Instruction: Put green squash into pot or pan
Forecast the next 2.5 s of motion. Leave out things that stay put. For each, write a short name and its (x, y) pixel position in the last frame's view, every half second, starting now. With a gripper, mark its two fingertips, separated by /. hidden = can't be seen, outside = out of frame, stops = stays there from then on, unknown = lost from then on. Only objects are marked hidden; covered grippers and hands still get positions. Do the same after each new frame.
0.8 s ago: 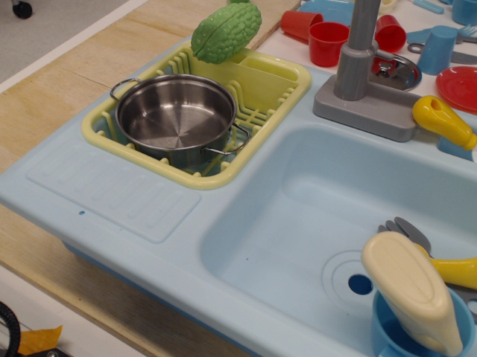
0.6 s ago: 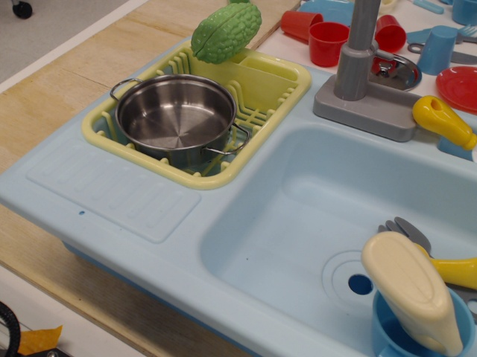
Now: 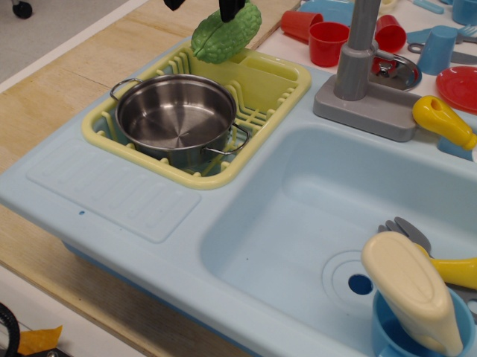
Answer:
green bumpy toy squash: (227, 32) (228, 34) (226, 36) (201, 22) (175, 41) (175, 96)
black robot gripper: (173, 10)/(227, 21) (192, 25)/(243, 35) (201, 37)/(250, 46) (175, 22)/(229, 29) (146, 44)/(206, 49) (137, 68)/(203, 67)

